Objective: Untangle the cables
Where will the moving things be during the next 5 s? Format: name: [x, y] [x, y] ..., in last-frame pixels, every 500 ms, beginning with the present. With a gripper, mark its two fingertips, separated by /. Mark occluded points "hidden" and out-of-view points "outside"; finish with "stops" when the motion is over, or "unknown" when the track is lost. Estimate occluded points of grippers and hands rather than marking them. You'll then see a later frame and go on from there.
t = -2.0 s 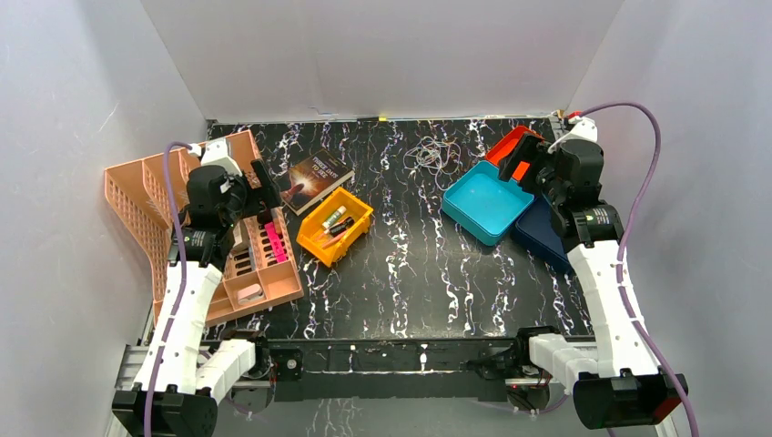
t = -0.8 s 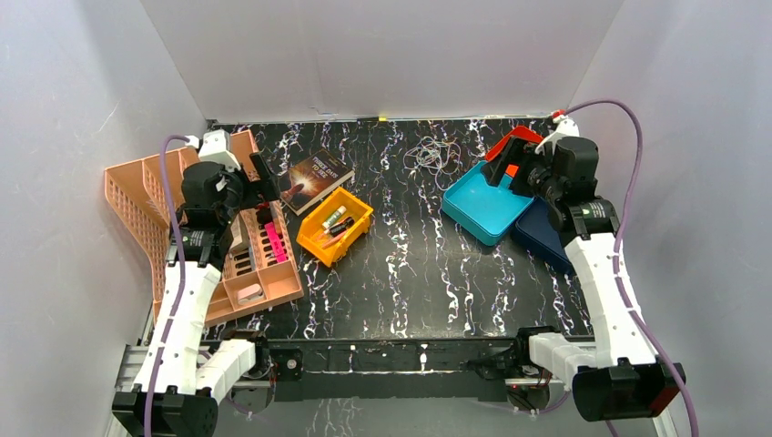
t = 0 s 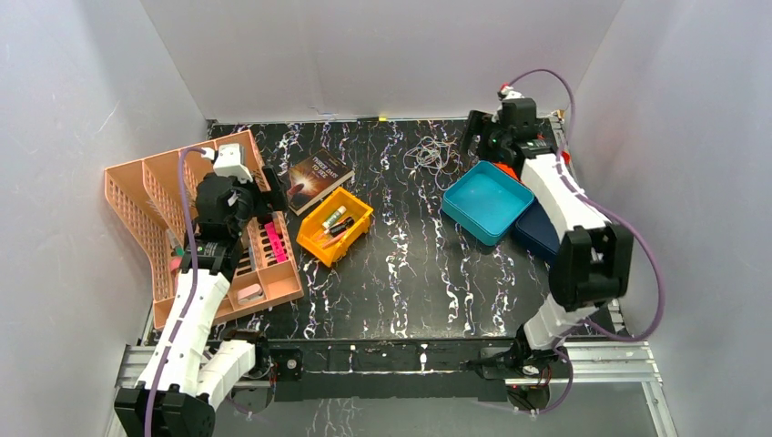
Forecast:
white cable: [429, 158] [429, 158] [429, 158] [428, 161] [422, 165] [402, 185] [402, 218] [418, 254] [421, 265] stops
white cable: [427, 156] [427, 156] [427, 156] [425, 158] [420, 162] [397, 181] [398, 212] [412, 248] [415, 260] stops
brown cable: [442, 157] [442, 157] [441, 157] [440, 158] [433, 163] [410, 181] [412, 211] [430, 246] [435, 257] [437, 255] [437, 250]
black cable: [426, 156] [426, 156] [426, 156] [424, 158] [417, 162] [396, 179] [396, 211] [408, 246] [408, 256] stops
robot's right gripper: [457, 147]/[486, 154] [436, 127]/[464, 129] [428, 138]/[455, 138] [420, 155]/[445, 153] [420, 158]/[429, 157] [401, 178]/[401, 178] [416, 210]/[417, 209] [419, 244]/[419, 244] [408, 247]/[418, 242] [410, 232]/[435, 223] [423, 233]/[451, 223]

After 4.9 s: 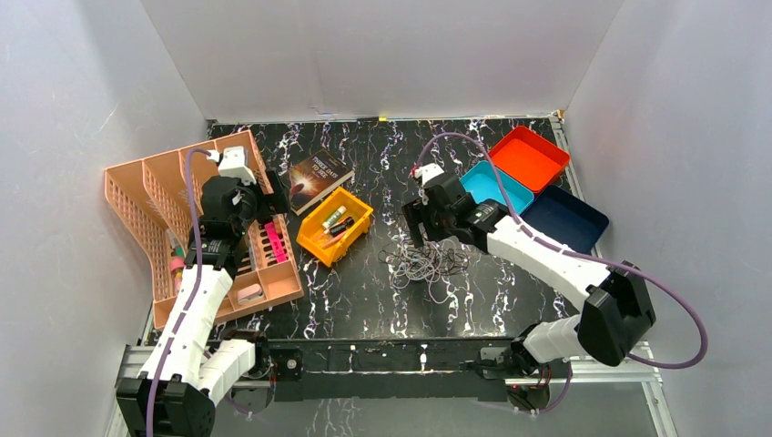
brown cable: [438, 251] [436, 245] [435, 245] [435, 245] [435, 245] [434, 242] [431, 235] [438, 240] stops
robot's left gripper: [250, 192]/[287, 188] [259, 197]/[295, 193] [264, 202]/[299, 199] [262, 204]/[298, 201] [263, 205]/[298, 201] [265, 193]/[299, 190] [295, 180]/[325, 186] [363, 199]/[387, 222] [405, 211]/[413, 240] [419, 216]/[423, 234] [422, 219]/[422, 221]
robot's right gripper: [412, 236]/[440, 225] [440, 233]/[465, 228] [442, 239]/[459, 237] [442, 241]/[455, 240] [444, 239]/[446, 239] [447, 226]/[447, 226] [441, 209]/[441, 209] [430, 216]/[430, 216] [428, 220]/[428, 220] stops

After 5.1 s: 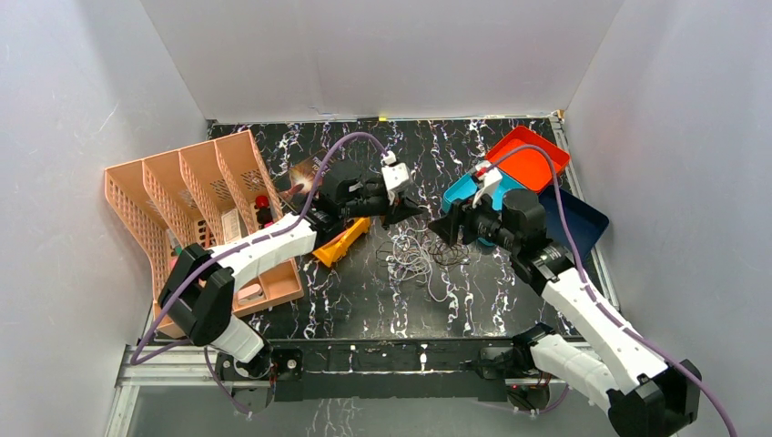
white cable: [416, 260] [416, 256] [416, 246] [417, 212] [411, 185] [406, 159] [401, 111] [368, 108] [400, 136] [394, 142] [387, 151]
white cable: [408, 261] [407, 260] [406, 258] [402, 252] [396, 260] [397, 271] [396, 279] stops
black cable: [397, 261] [395, 261] [392, 262] [388, 260] [384, 262] [382, 265] stops
robot's left gripper: [423, 210]/[424, 211] [422, 201]/[423, 202] [424, 181]/[425, 183] [417, 133]/[418, 135] [403, 89]/[405, 90] [397, 56]/[399, 58] [374, 9]/[377, 11] [371, 16]/[374, 18] [375, 44]/[378, 46] [371, 52]/[373, 55] [375, 61]/[377, 63]
robot's right gripper: [428, 224]/[445, 214] [417, 219]/[435, 204] [408, 212]/[414, 206] [399, 219]/[404, 214] [396, 237]/[400, 234] [399, 262]/[401, 260] [400, 272]/[404, 269] [401, 267]/[411, 258] [420, 244]/[439, 229] [427, 223]/[449, 204] [414, 192]/[435, 169]

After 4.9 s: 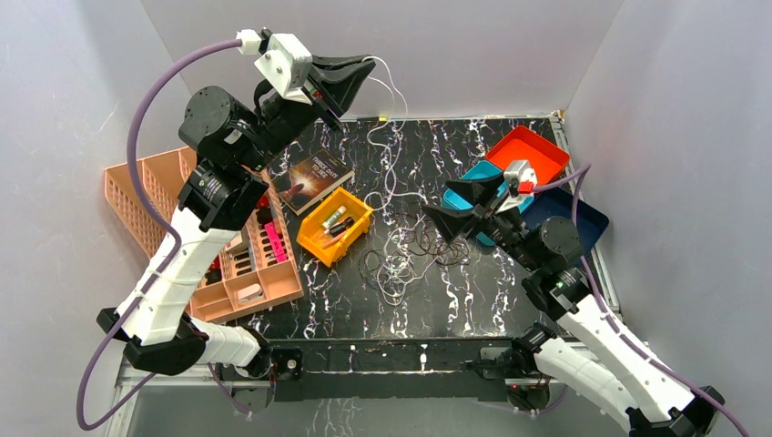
white cable: [390, 147] [380, 161] [383, 165] [386, 165] [390, 163] [377, 161] [408, 159] [439, 158] [472, 155] [496, 157] [498, 166]
robot's left gripper: [372, 57]/[375, 59] [376, 62]/[379, 65] [382, 68]/[384, 71] [385, 71]/[387, 73] [385, 71]/[387, 73] [378, 81]/[380, 83] [368, 138]/[385, 153] [361, 170]/[389, 190] [354, 195]/[388, 208] [348, 188]/[381, 197] [347, 191]/[380, 200]
robot's right gripper: [422, 203]/[444, 181] [405, 183]/[426, 159] [387, 176]/[404, 153] [378, 168]/[393, 148] [381, 159]/[386, 151] [386, 157]/[386, 157] [433, 149]/[433, 149] [478, 143]/[478, 143] [506, 137]/[506, 137] [515, 151]/[515, 151] [525, 162]/[525, 162]

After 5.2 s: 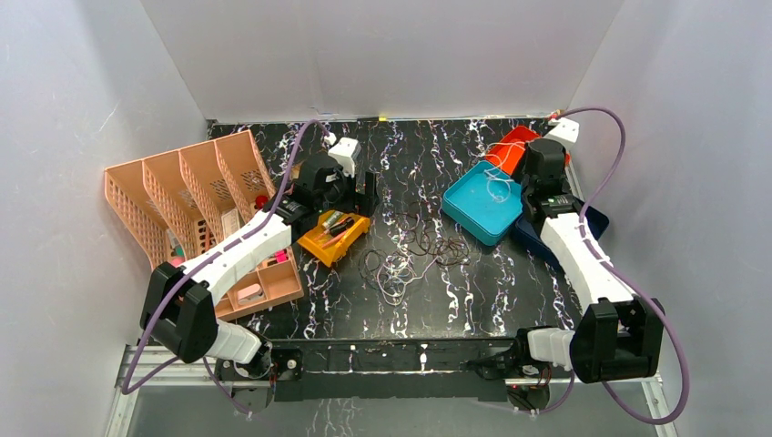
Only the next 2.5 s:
white cable: [499, 170] hidden hidden hidden hidden [563, 234]
robot's right gripper: [527, 162]/[527, 162] [572, 174]/[572, 174] [601, 205]/[601, 205] [582, 212]/[591, 227] [563, 188]/[579, 206] [543, 180]/[561, 198]

